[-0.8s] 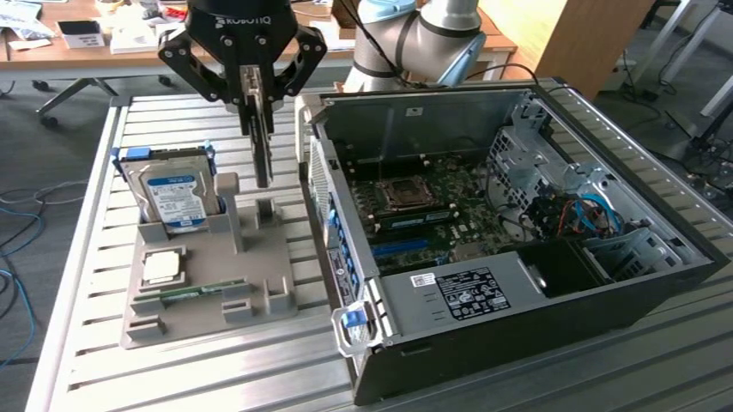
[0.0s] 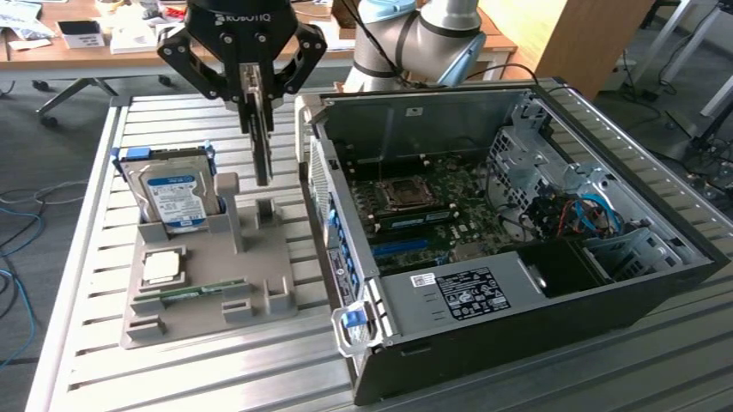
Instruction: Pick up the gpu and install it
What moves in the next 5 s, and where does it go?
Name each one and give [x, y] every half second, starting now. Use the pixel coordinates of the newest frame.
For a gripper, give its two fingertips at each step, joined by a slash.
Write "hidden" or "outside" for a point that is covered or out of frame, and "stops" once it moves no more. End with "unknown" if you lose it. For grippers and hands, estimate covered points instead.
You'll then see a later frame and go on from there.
graphics card: [258, 125] [258, 124] [259, 122] [261, 121] [270, 120] [284, 119] [300, 119] [314, 117] [328, 116] [341, 115] [354, 115]
gripper: [266, 126]/[248, 127] [266, 124]/[248, 126] [266, 124]/[248, 126] [269, 124]/[251, 125] [278, 123]/[261, 124] [291, 121]/[274, 123] [306, 120]/[290, 121] [320, 118]/[304, 120] [333, 117]/[317, 118] [345, 116]/[330, 117] [359, 115]/[344, 116]

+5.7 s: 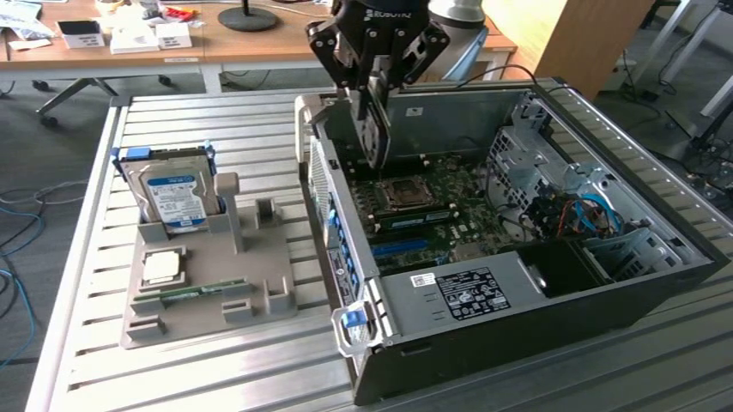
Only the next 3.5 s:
graphics card: [372, 114] [382, 114] [387, 113] [388, 113] [404, 112] [416, 112] [427, 112] [436, 111]
gripper: [376, 113]/[361, 114] [385, 112]/[371, 113] [389, 112]/[374, 113] [391, 112]/[377, 113] [406, 110]/[392, 112] [419, 109]/[405, 111] [430, 109]/[416, 110] [437, 108]/[423, 109]

